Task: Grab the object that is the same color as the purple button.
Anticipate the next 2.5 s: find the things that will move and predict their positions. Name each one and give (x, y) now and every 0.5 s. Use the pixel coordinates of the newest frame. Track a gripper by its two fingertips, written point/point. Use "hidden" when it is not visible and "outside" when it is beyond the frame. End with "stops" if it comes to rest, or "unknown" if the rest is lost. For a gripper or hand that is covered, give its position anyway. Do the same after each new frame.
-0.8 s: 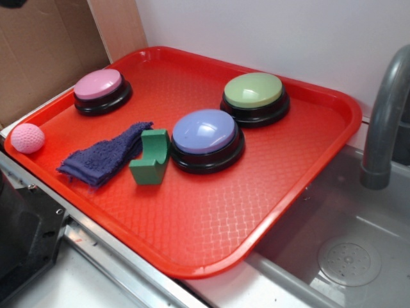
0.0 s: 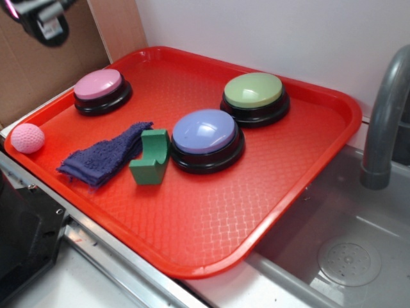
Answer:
robot's right gripper: (36, 20)/(60, 37) (89, 68)/(96, 91) (117, 112)/(110, 139) (125, 137)/(118, 162) (121, 145)/(120, 159) (120, 147)/(121, 156)

